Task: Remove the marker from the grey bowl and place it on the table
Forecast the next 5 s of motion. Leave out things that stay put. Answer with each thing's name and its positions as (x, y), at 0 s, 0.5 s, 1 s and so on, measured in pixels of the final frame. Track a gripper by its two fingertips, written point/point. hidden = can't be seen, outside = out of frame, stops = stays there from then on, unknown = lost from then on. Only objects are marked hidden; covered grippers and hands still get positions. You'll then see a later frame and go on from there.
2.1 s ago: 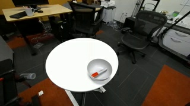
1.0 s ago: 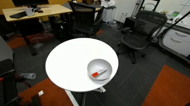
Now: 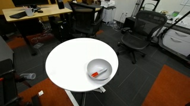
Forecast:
gripper: (63, 8)/(55, 4) (83, 25)/(74, 18) (94, 40)/(84, 32) (97, 52)/(88, 43) (98, 52)/(89, 43) (99, 59)/(91, 50) (103, 68)/(93, 59) (104, 72)/(93, 64) (105, 72)/(94, 65) (105, 72)/(95, 65) (107, 73)/(96, 66)

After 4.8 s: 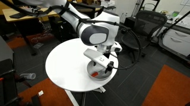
marker with red cap: (99, 73) (99, 73) (99, 73) (100, 72) (101, 71) (101, 70) (96, 63) (90, 56) (82, 51) (78, 54) (75, 55)
gripper: (106, 72)/(95, 66) (107, 73)/(97, 67) (108, 74)/(98, 68) (107, 73)/(101, 69) (104, 72)/(103, 71) (106, 70)/(104, 68) (104, 61)/(103, 60) (96, 54)/(95, 53) (86, 48)/(84, 47) (81, 48)/(79, 48) (83, 49)/(76, 48)

